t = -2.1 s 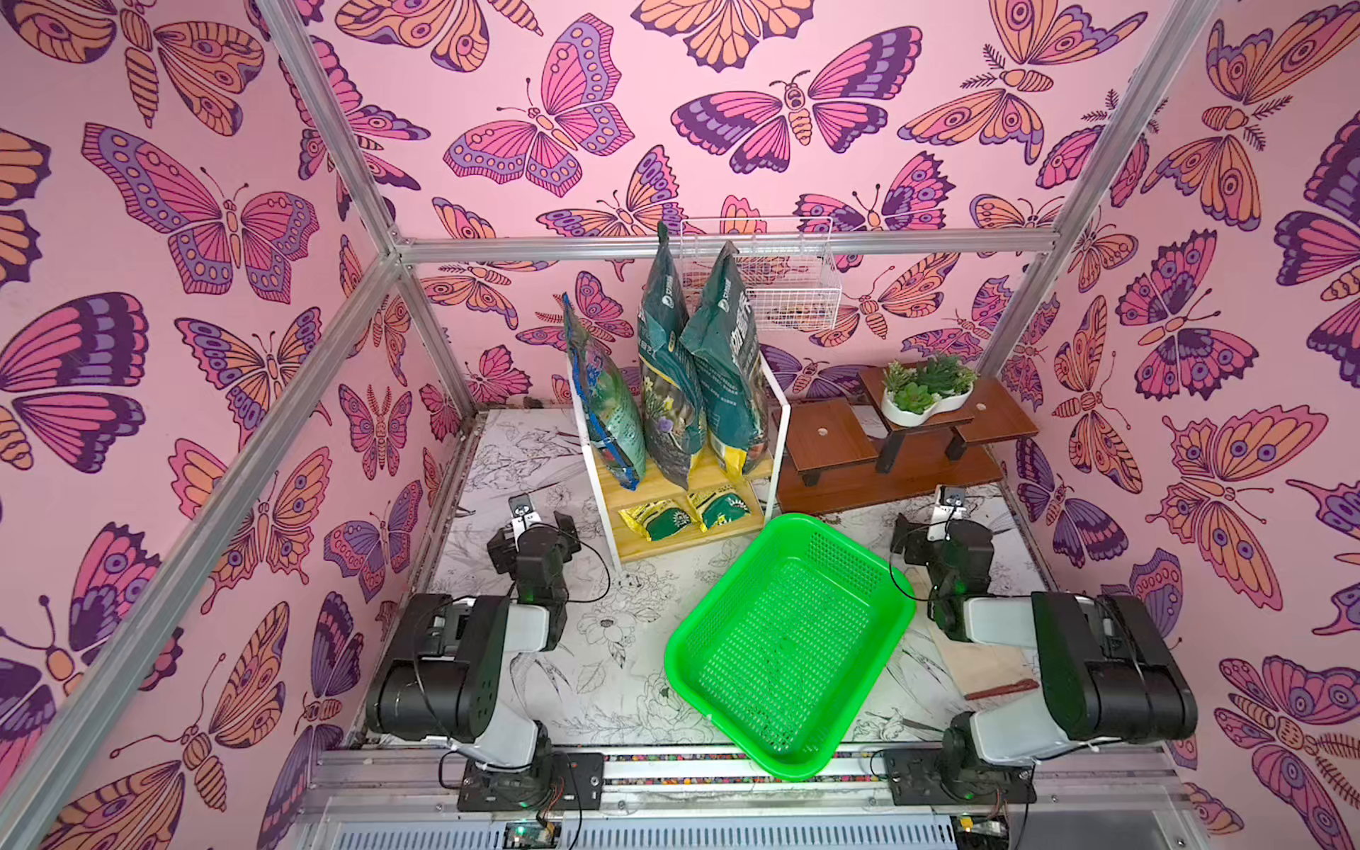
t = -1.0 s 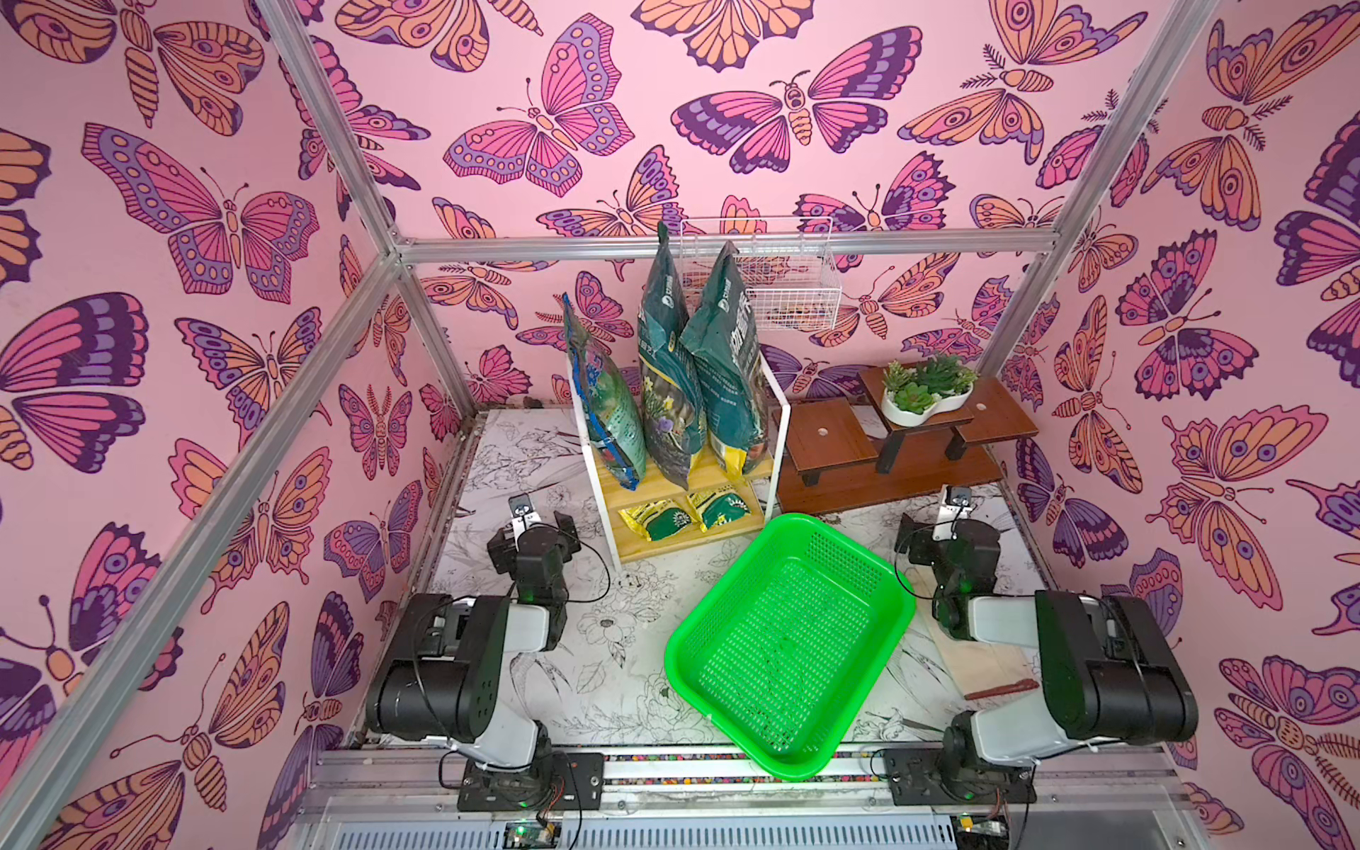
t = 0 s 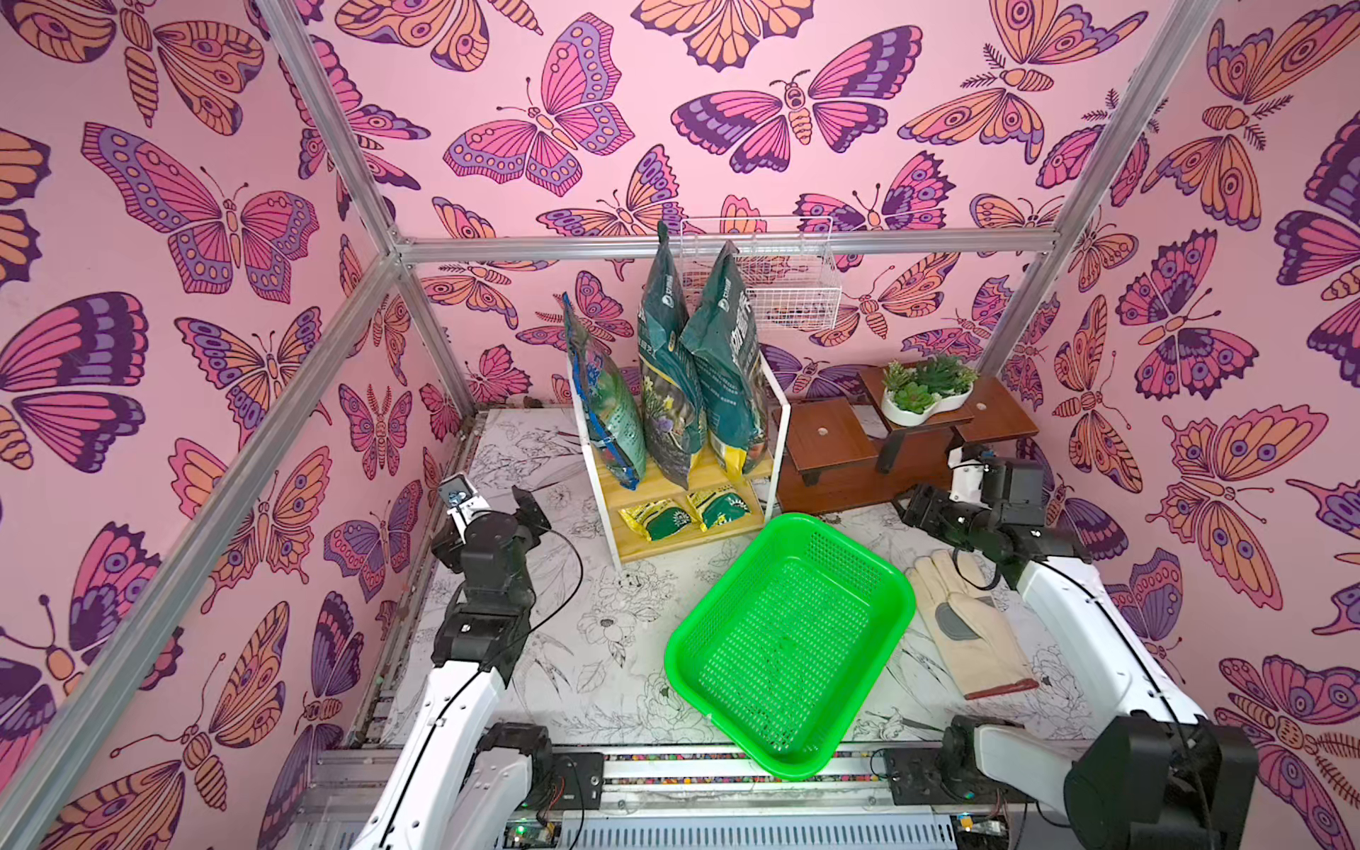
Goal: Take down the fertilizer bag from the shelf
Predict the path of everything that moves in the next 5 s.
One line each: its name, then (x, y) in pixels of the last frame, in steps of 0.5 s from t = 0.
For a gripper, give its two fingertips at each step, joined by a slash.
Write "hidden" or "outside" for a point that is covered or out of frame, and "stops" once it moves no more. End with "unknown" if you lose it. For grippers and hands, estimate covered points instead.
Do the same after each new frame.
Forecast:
green plastic basket: (791, 644) (791, 644) (782, 648) (771, 637) (791, 603) (790, 603) (789, 603) (791, 599) stops
robot's left gripper: (456, 520)/(515, 489) (480, 540)/(537, 513) (481, 537)/(539, 510) (478, 536)/(536, 508) (477, 535)/(535, 507) (477, 536)/(534, 507) (477, 536)/(534, 507) (476, 538)/(533, 509) (475, 538)/(533, 509) (484, 513)/(542, 485) (491, 449)/(548, 421)
robot's right gripper: (893, 499)/(925, 514) (849, 548)/(883, 548) (829, 553)/(856, 548) (837, 555)/(856, 549) (882, 557)/(900, 554) (876, 557)/(893, 554) (886, 562)/(898, 561) (890, 569)/(905, 569) (898, 586)/(917, 586) (861, 531)/(899, 532) (813, 430)/(853, 418)

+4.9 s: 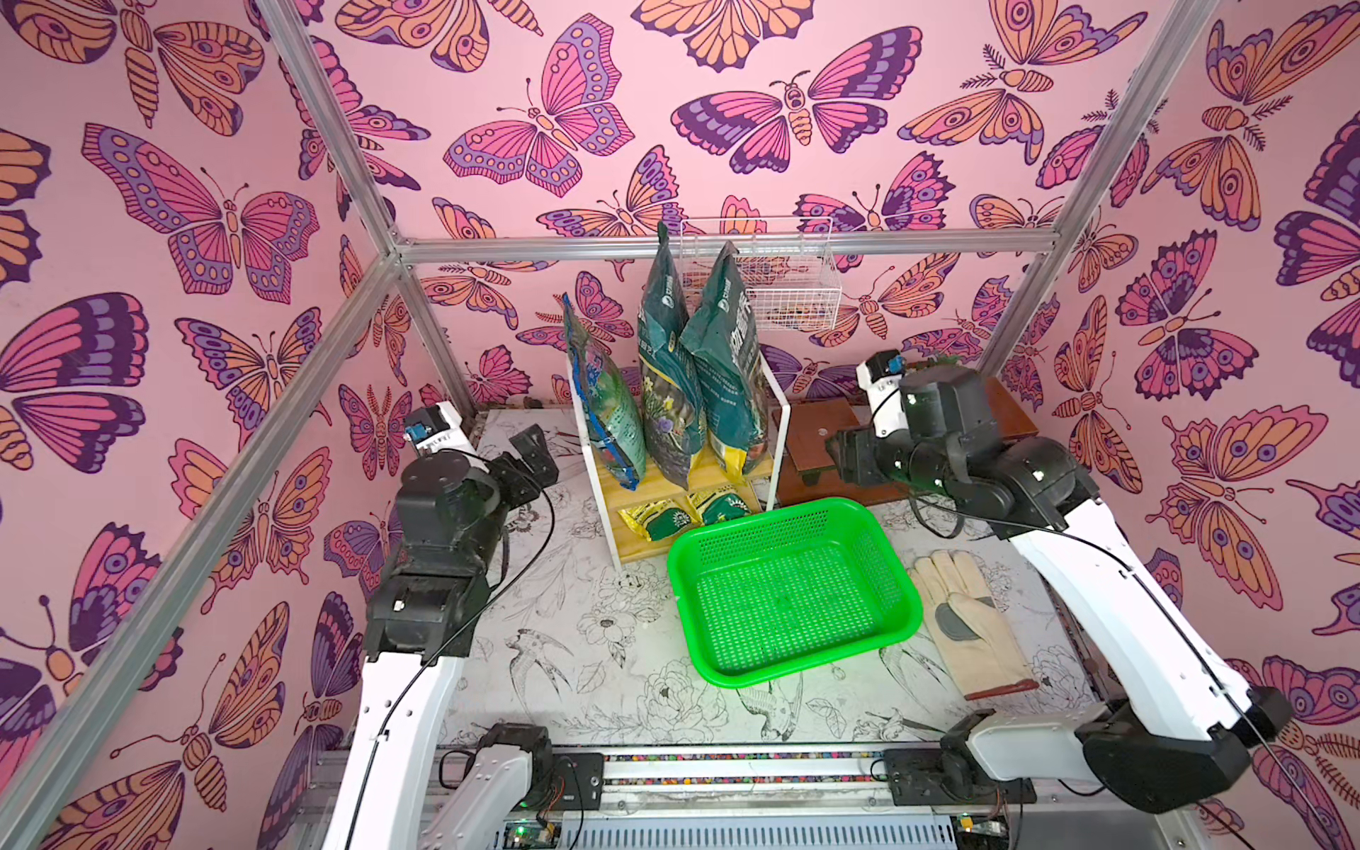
teal and yellow fertilizer bag: (727, 361) (727, 361) (727, 361) (727, 361) (722, 361) (722, 361) (751, 383) (803, 429) (822, 508) (863, 514) (825, 523)
robot's left gripper: (481, 458)/(540, 429) (540, 450)/(594, 431) (553, 465)/(608, 452) (552, 478)/(608, 467) (552, 483)/(608, 472) (553, 483)/(609, 472) (557, 484)/(612, 472) (581, 488)/(633, 480) (638, 511)/(690, 515) (666, 546)/(720, 552) (667, 558)/(721, 562)
robot's right gripper: (826, 445)/(866, 437) (734, 413)/(781, 385) (710, 380)/(754, 354) (724, 353)/(725, 352) (721, 342)/(722, 341) (723, 342)/(724, 342) (771, 339)/(772, 338) (827, 394)/(828, 393) (841, 470)/(843, 469) (873, 481)/(874, 481) (852, 484)/(853, 484)

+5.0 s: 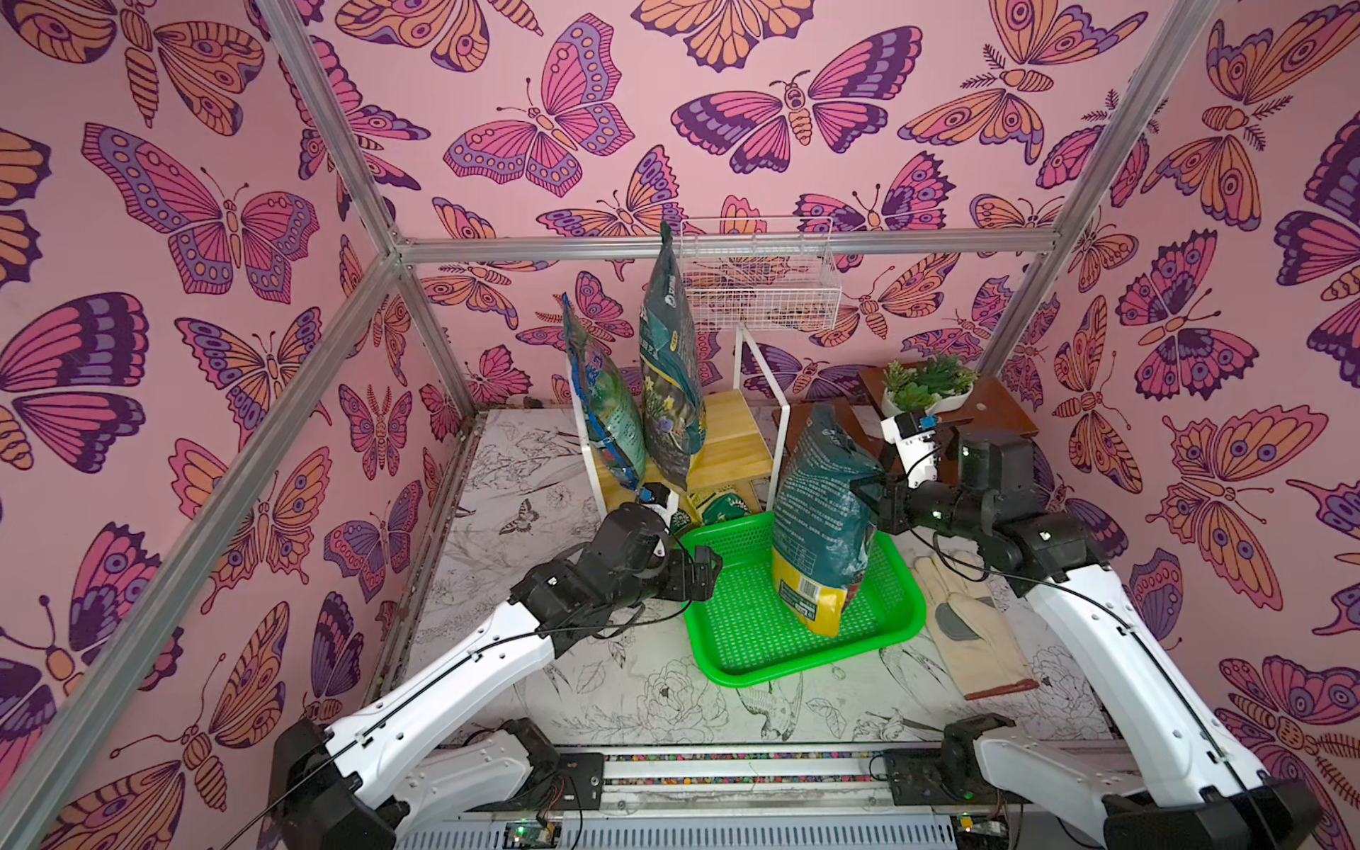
teal and yellow fertilizer bag: (824, 523) (846, 501) (848, 518) (857, 517) (862, 521) (864, 525) (861, 533) stops
robot's left gripper: (667, 558)/(721, 562) (664, 561)/(718, 565) (665, 544)/(720, 551) (664, 546)/(720, 553) (660, 546)/(716, 553) (659, 547)/(715, 554) (660, 549)/(716, 554) (699, 558)/(752, 560) (658, 529)/(714, 534) (611, 529)/(672, 529) (600, 540)/(659, 537)
robot's right gripper: (852, 484)/(853, 484) (861, 471)/(862, 471) (876, 494)/(877, 494) (891, 489)/(896, 488) (882, 494)/(922, 495) (888, 501)/(934, 502) (893, 496)/(939, 495) (898, 489)/(943, 486) (812, 437)/(856, 421) (714, 416)/(764, 381) (659, 401)/(711, 369)

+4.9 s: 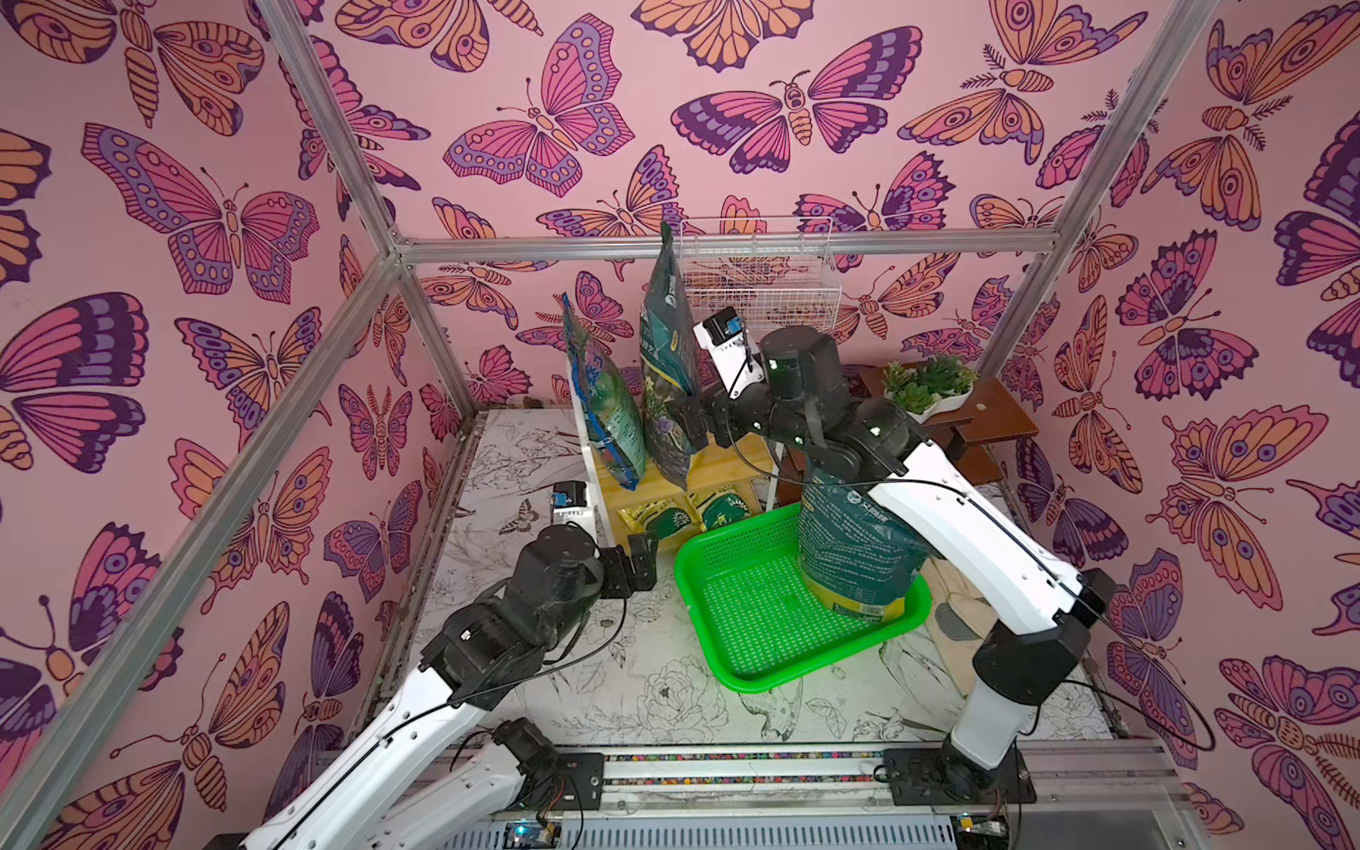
dark green flower-print soil bag: (672, 365) (675, 364) (671, 360) (683, 378) (726, 411) (762, 461) (779, 498) (789, 522) (798, 537) (808, 541) (812, 546)
robot's left gripper: (596, 539)/(656, 536) (605, 549)/(664, 547) (605, 552)/(663, 550) (607, 555)/(666, 554) (612, 555)/(670, 554) (624, 557)/(680, 556) stops
robot's right gripper: (666, 407)/(718, 373) (656, 375)/(696, 355) (675, 349)/(676, 348) (693, 354)/(694, 353) (741, 381)/(742, 381) (796, 429)/(797, 428) (800, 486)/(801, 485) (818, 500)/(819, 499) (831, 517)/(832, 517) (837, 528)/(852, 522) (823, 522)/(865, 505)

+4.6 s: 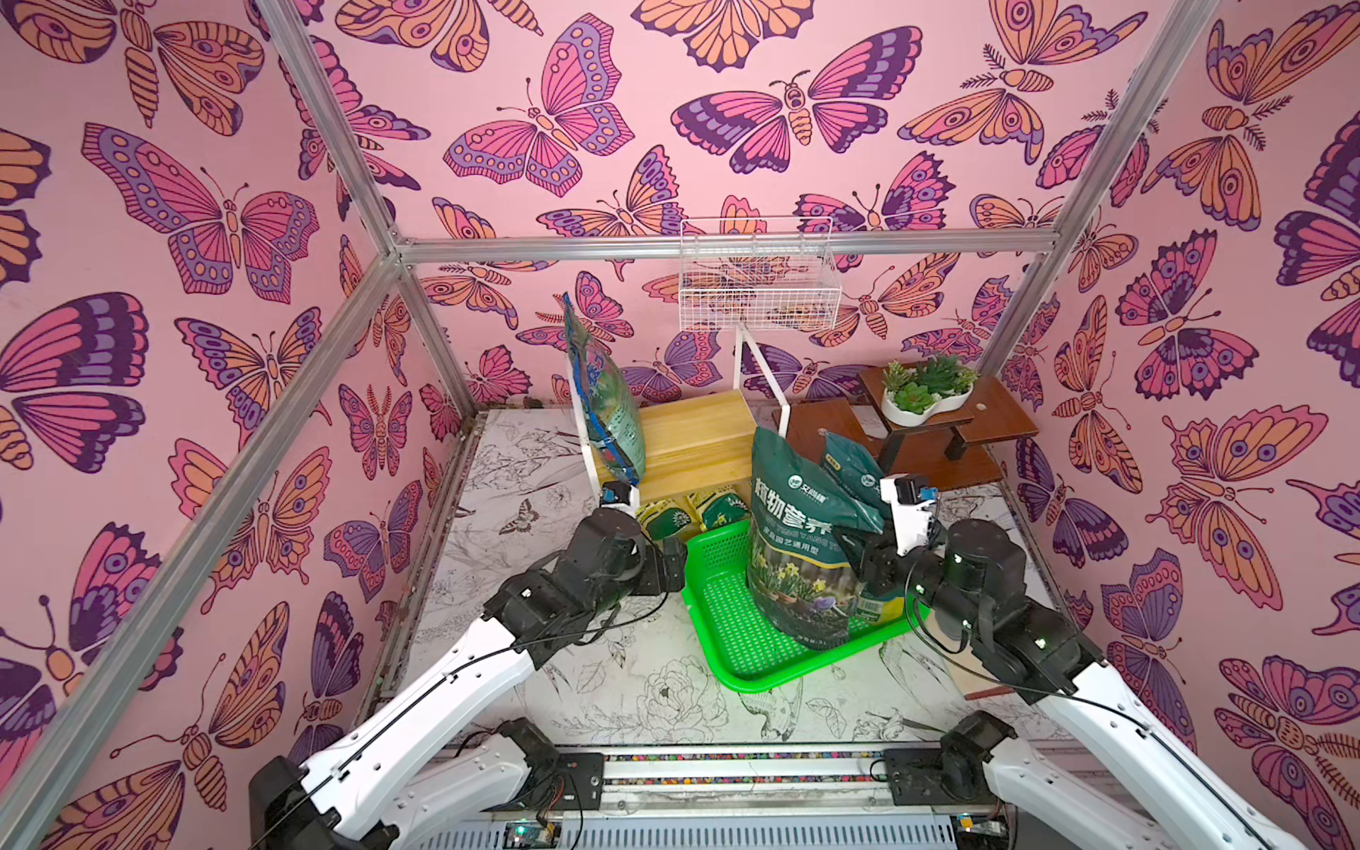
blue and green fertilizer bag: (606, 404) (606, 404) (606, 404) (606, 404) (606, 404) (606, 404) (611, 403) (618, 402) (638, 392) (677, 415) (670, 461)
robot's left gripper: (628, 551)/(685, 549) (628, 551)/(685, 550) (626, 552)/(683, 550) (609, 527)/(668, 523) (551, 438)/(616, 425) (560, 392)/(616, 381) (587, 381)/(612, 375) (611, 370)/(613, 369) (636, 352)/(638, 352) (669, 368)/(671, 368) (679, 423)/(681, 423)
robot's right gripper: (834, 529)/(853, 522) (825, 518)/(868, 500) (823, 490)/(867, 466) (768, 445)/(815, 414) (743, 449)/(791, 419) (755, 453)/(805, 423) (766, 460)/(816, 429) (770, 467)/(821, 436) (778, 464)/(831, 433) (792, 464)/(851, 435) (826, 466)/(891, 442)

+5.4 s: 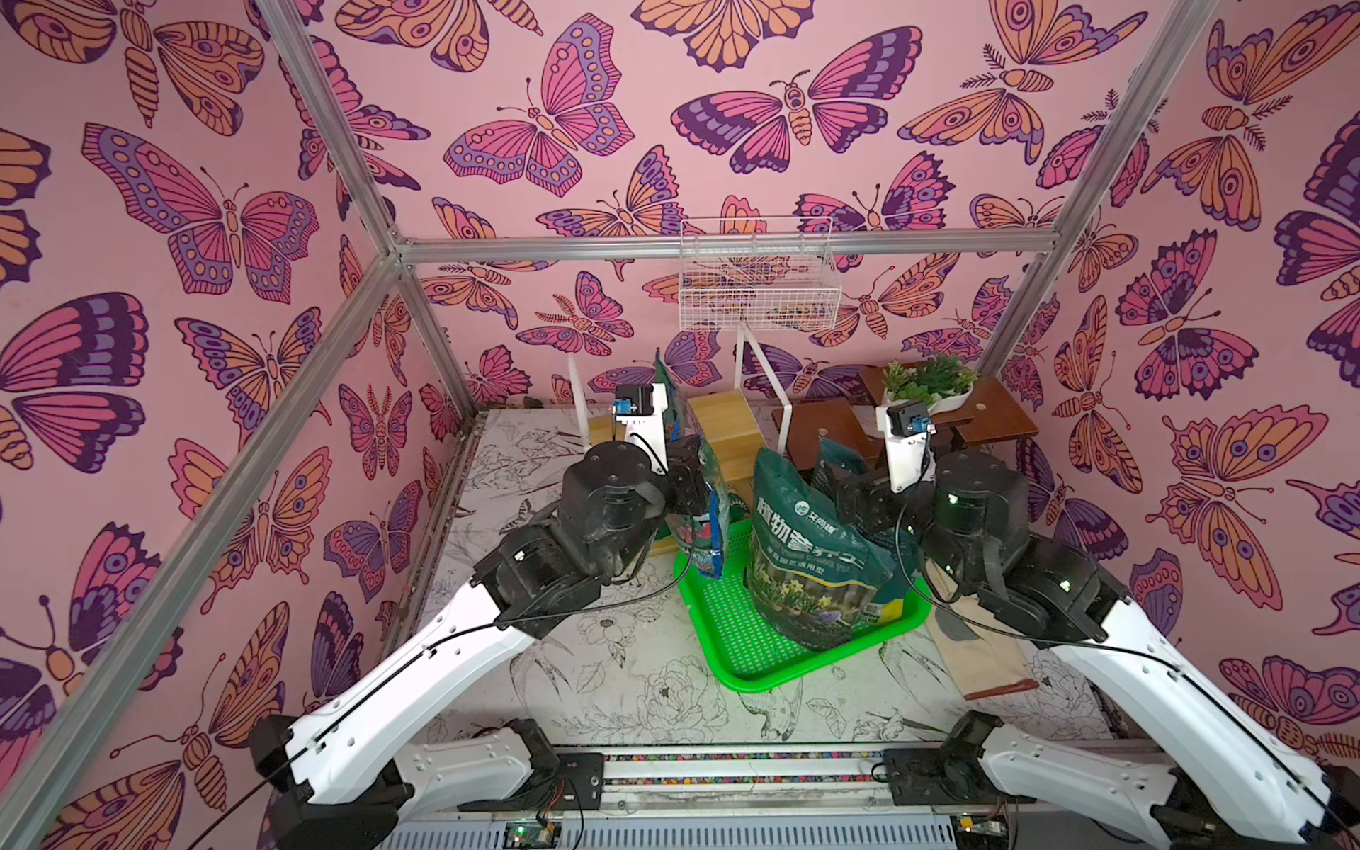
blue and green fertilizer bag: (691, 478) (735, 514) (732, 530) (727, 549) (725, 571) (730, 586) stops
robot's left gripper: (696, 439)/(698, 439) (729, 463)/(731, 463) (734, 488)/(736, 489) (732, 513)/(734, 513) (725, 539)/(727, 539) (714, 539)/(741, 540) (679, 486)/(728, 489) (539, 456)/(593, 446) (559, 460)/(599, 447) (552, 453)/(588, 439) (562, 430)/(571, 427)
robot's right gripper: (826, 466)/(891, 444) (825, 468)/(890, 446) (824, 471)/(888, 449) (823, 473)/(888, 451) (822, 475)/(887, 452) (821, 475)/(885, 452) (814, 473)/(876, 447) (764, 442)/(819, 411) (760, 422)/(815, 402) stops

